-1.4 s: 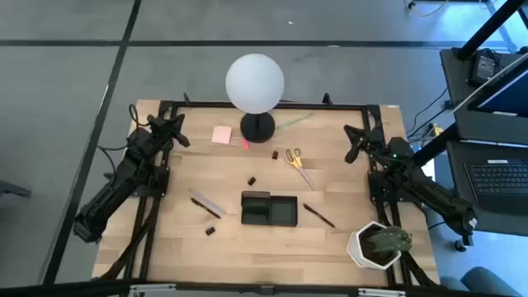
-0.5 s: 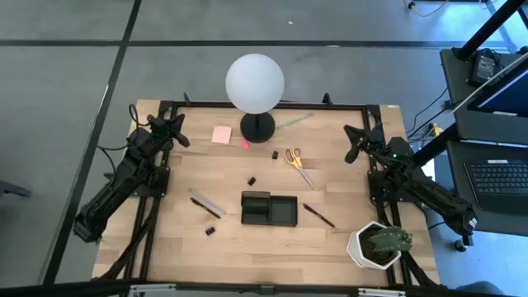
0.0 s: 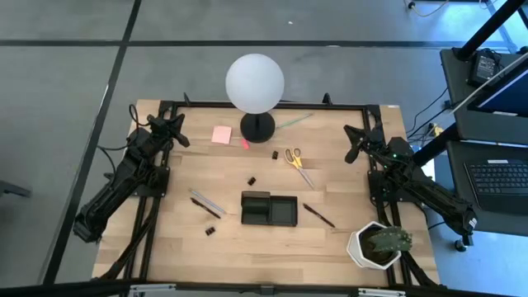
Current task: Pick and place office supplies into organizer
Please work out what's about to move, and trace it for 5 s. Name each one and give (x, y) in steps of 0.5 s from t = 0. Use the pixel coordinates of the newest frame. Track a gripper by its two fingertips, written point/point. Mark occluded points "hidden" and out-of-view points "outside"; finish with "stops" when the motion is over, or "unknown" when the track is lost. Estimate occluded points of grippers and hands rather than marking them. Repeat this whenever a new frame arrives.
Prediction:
robot's left gripper: (184, 115)/(185, 115) (184, 115)/(185, 115) (184, 115)/(185, 115) (184, 115)/(185, 115) (184, 115)/(185, 115) (184, 115)/(185, 115) (184, 115)/(185, 115) (184, 115)/(185, 115) (184, 115)/(185, 115) (184, 115)/(185, 115) (192, 120)/(194, 123)

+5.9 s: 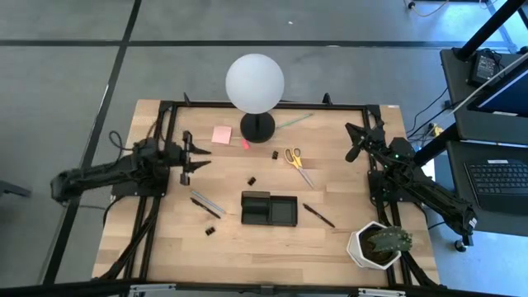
robot's left gripper: (212, 155)/(212, 162) (226, 174)/(226, 174) (233, 173)/(233, 173) (217, 177)/(217, 177) (207, 182)/(207, 183) (203, 178)/(201, 184) (196, 180)/(194, 186) (188, 180)/(186, 186) (188, 184)/(186, 189) stops

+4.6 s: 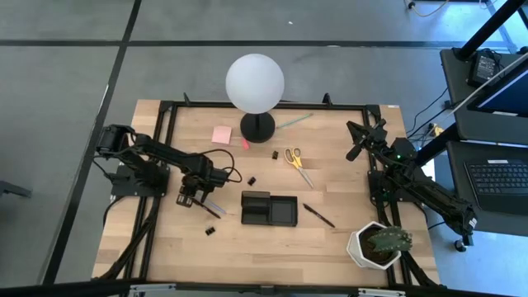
light blue pen: (207, 201) (207, 201) (207, 201) (207, 201) (207, 200) (210, 191) (210, 190) (215, 185) (223, 179) (225, 180) (228, 178)
robot's left gripper: (189, 186)/(188, 191) (189, 186)/(187, 191) (189, 186)/(188, 189) (189, 187)/(188, 191) (190, 187)/(189, 189) (189, 187)/(189, 188) (191, 187)/(191, 187) (196, 180)/(195, 180) (205, 163)/(204, 168) (204, 170)/(203, 177) (203, 174)/(202, 177)

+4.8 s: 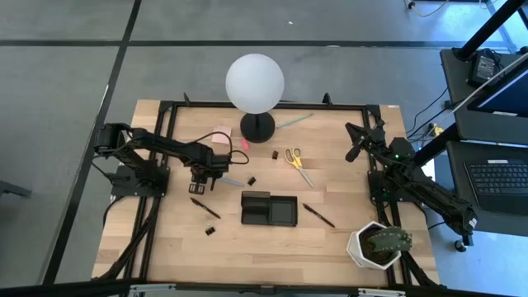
light blue pen: (225, 180) (233, 174) (240, 168) (247, 158) (251, 152) (252, 152) (253, 152) (251, 149) (250, 150) (246, 161) (245, 165)
robot's left gripper: (203, 172)/(202, 177) (203, 175)/(203, 175) (211, 164)/(211, 164) (216, 154)/(216, 154) (229, 146)/(229, 151) (235, 141)/(234, 147) (233, 145)/(232, 150) (230, 152)/(230, 153) (227, 160)/(227, 161) (223, 170)/(223, 170) (220, 174)/(220, 176)

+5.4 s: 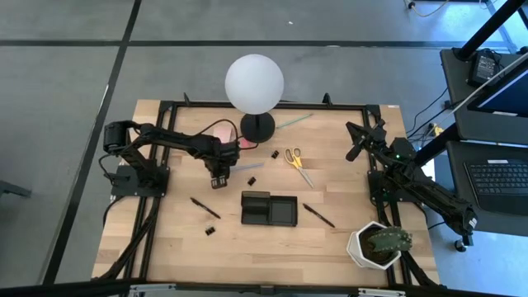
light blue pen: (244, 167) (244, 170) (244, 172) (246, 168) (250, 167) (249, 172) (247, 177) (247, 183) (248, 191) (248, 196) (248, 196)
robot's left gripper: (218, 175)/(218, 178) (218, 174)/(219, 176) (220, 172)/(220, 173) (221, 166)/(221, 166) (233, 159)/(233, 159) (234, 154)/(234, 154) (230, 160)/(230, 161) (232, 166)/(232, 166) (237, 175)/(237, 175) (238, 175)/(236, 174) (224, 153)/(226, 155)

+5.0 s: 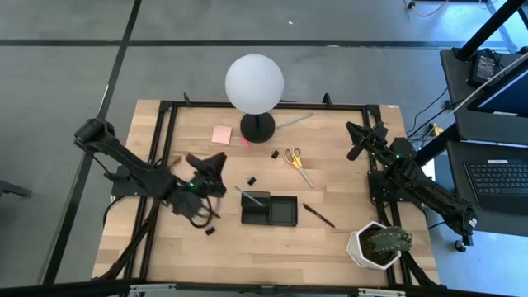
black pen: (205, 208) (205, 208) (205, 208) (205, 208) (205, 208) (205, 208) (205, 208) (206, 206) (209, 202) (211, 189) (211, 177)
robot's left gripper: (224, 153)/(226, 155) (221, 173)/(221, 176) (212, 187)/(213, 191) (199, 196)/(198, 204) (194, 196)/(193, 204) (195, 200)/(194, 206) (195, 202)/(195, 204) (199, 199)/(199, 200) (196, 200)/(196, 201) (191, 184)/(191, 185) (208, 159)/(208, 160)

